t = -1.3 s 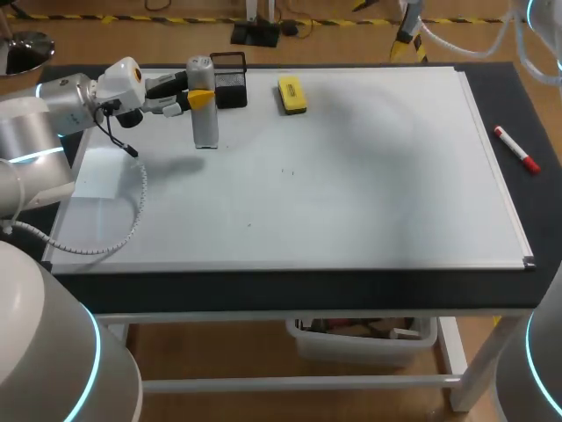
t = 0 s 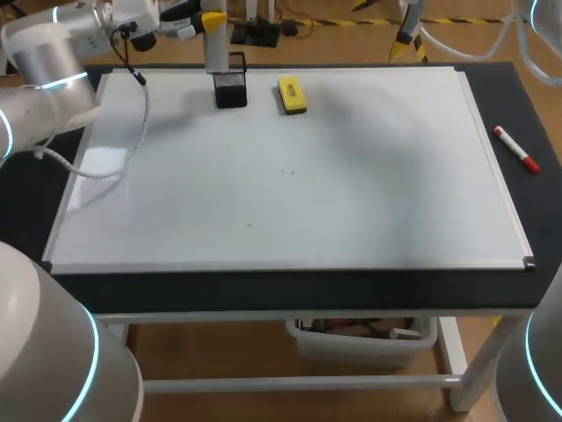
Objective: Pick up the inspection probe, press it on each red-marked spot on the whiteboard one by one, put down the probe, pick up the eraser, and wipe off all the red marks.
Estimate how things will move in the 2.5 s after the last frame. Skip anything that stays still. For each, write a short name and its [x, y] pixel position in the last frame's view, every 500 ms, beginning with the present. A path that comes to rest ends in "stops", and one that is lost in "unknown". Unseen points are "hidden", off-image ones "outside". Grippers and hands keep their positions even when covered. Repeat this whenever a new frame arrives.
gray inspection probe: [215, 27] [224, 25] [227, 31] [228, 40] [229, 48] [231, 56]
robot's left gripper: [218, 4] [227, 2] [230, 7] [232, 18] [232, 29] [234, 36]

